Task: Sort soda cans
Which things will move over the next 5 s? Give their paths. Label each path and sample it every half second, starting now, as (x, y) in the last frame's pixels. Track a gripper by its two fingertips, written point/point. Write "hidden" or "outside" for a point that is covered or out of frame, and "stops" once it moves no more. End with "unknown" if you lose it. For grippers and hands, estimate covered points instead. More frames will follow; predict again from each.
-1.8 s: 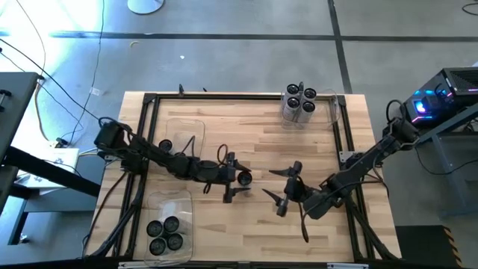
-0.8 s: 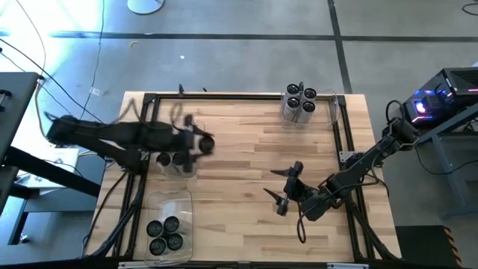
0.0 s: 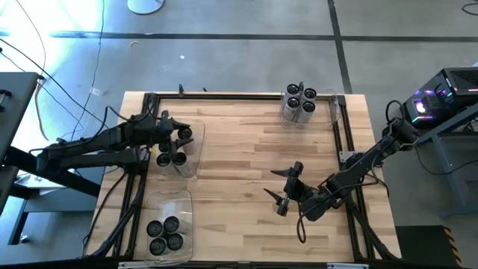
silver soda can with black top: (187, 140) (186, 142) (187, 144) (188, 147) (189, 152) (189, 152) (189, 152) (189, 152) (201, 148) (215, 146) (222, 146)
clear plastic bin with cans: (180, 150) (180, 150) (180, 150) (180, 150) (180, 150) (180, 150) (180, 150) (181, 149) (198, 147) (214, 145) (221, 145)
robot's left gripper: (190, 127)/(193, 138) (187, 129)/(191, 139) (188, 131)/(193, 141) (188, 134)/(194, 144) (188, 131)/(195, 145) (191, 127)/(197, 144) (186, 131)/(196, 146) (180, 138)/(189, 153) stops
robot's right gripper: (264, 188)/(270, 172) (264, 188)/(270, 172) (264, 189)/(270, 172) (264, 189)/(270, 172) (264, 189)/(270, 172) (251, 201)/(251, 183) (207, 194)/(205, 178) (189, 182)/(188, 169) (192, 176)/(192, 171) (203, 173)/(203, 172) (208, 174)/(207, 174)

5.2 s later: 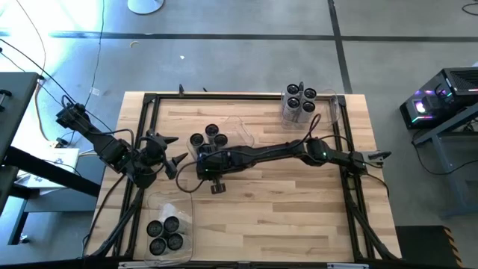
silver soda can with black top: (222, 146) (221, 149) (221, 149) (221, 149) (221, 149) (221, 145) (221, 143) (220, 144) (227, 138) (229, 137) (231, 136)
clear plastic bin with cans: (221, 145) (222, 146) (222, 146) (222, 146) (222, 146) (220, 142) (219, 141) (220, 142) (224, 135) (226, 134) (229, 133)
robot's left gripper: (179, 138)/(188, 153) (179, 139)/(188, 153) (182, 142)/(191, 157) (182, 148)/(191, 162) (185, 158)/(191, 173) (185, 163)/(190, 178) (185, 164)/(193, 177) (196, 158)/(203, 171) (206, 154)/(215, 166) (210, 158)/(218, 170) (195, 157)/(202, 168)
robot's right gripper: (207, 174)/(207, 173) (209, 181)/(208, 173) (225, 181)/(223, 172) (255, 177)/(255, 171) (248, 161)/(248, 160) (251, 132)/(251, 132) (251, 133)/(251, 133) (253, 140)/(253, 140) (262, 117)/(262, 117) (264, 148)/(264, 148) (259, 148)/(260, 147)

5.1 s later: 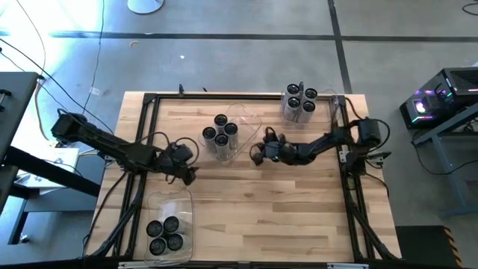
silver soda can with black top: (232, 135) (223, 131) (219, 126) (221, 121) (224, 114) stops
clear plastic bin with cans: (229, 133) (217, 128) (213, 125) (216, 121) (218, 116) stops
robot's left gripper: (192, 156)/(199, 167) (194, 155)/(201, 165) (202, 153)/(210, 163) (209, 147)/(218, 156) (214, 139)/(222, 147) (216, 136)/(224, 145) (218, 142)/(225, 153) (219, 148)/(225, 160) stops
robot's right gripper: (258, 145)/(258, 145) (241, 127)/(242, 127) (234, 116)/(235, 116) (241, 132)/(241, 132) (263, 175)/(263, 175) (276, 195)/(277, 194) (297, 186)/(297, 185) (278, 141)/(280, 138) (280, 128)/(286, 118) (282, 128)/(286, 122) (282, 128)/(284, 123)

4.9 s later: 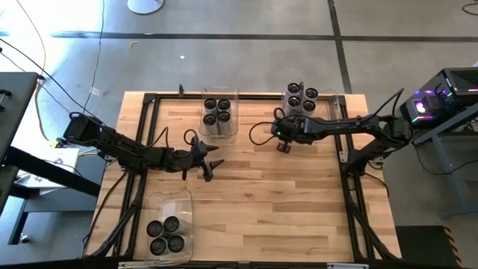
clear plastic bin with cans: (309, 109) (309, 109) (309, 109) (309, 109) (309, 109) (309, 109) (306, 111) (294, 126) (284, 139) stops
robot's right gripper: (281, 131)/(283, 126) (277, 125)/(278, 120) (281, 121)/(286, 112) (280, 128)/(282, 120) (285, 120)/(287, 113) (284, 124)/(286, 118) (283, 126)/(284, 122) (277, 139)/(277, 136) (269, 161)/(268, 159) (267, 167)/(266, 162) (280, 181)/(280, 174)

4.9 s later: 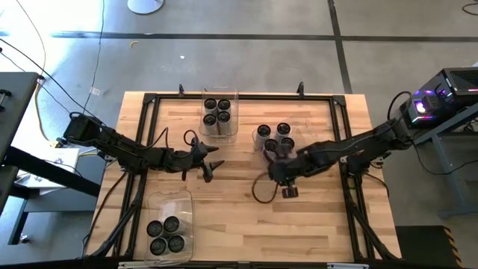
clear plastic bin with cans: (285, 142) (285, 142) (285, 142) (276, 135) (268, 128) (262, 125) (262, 125) (262, 125) (261, 124) (257, 122) (255, 121)
robot's right gripper: (272, 177)/(271, 169) (309, 175)/(309, 175) (309, 158)/(309, 158) (299, 143)/(299, 143) (292, 128)/(292, 128) (293, 118)/(293, 118) (289, 143)/(289, 143) (280, 137)/(280, 137) (280, 123)/(280, 123) (278, 113)/(278, 113) (287, 122)/(287, 122)

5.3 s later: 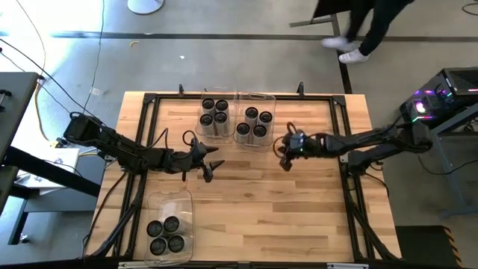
clear plastic bin with cans: (170, 227) (170, 227) (170, 227) (170, 227) (170, 227) (170, 227) (170, 227) (170, 227) (175, 224) (184, 218) (193, 212)
robot's left gripper: (219, 149)/(224, 161) (219, 149)/(224, 161) (219, 149)/(225, 160) (220, 148)/(225, 160) (220, 148)/(225, 160) (218, 151)/(223, 165) (181, 172)/(181, 188) (168, 187)/(169, 197) (177, 192)/(178, 195) (184, 188)/(184, 188) (198, 175)/(198, 175)
robot's right gripper: (279, 148)/(279, 148) (270, 146)/(270, 146) (271, 136)/(271, 136) (270, 130)/(270, 130) (265, 126)/(265, 126) (280, 123)/(280, 123) (273, 157)/(273, 157) (275, 163)/(275, 163) stops

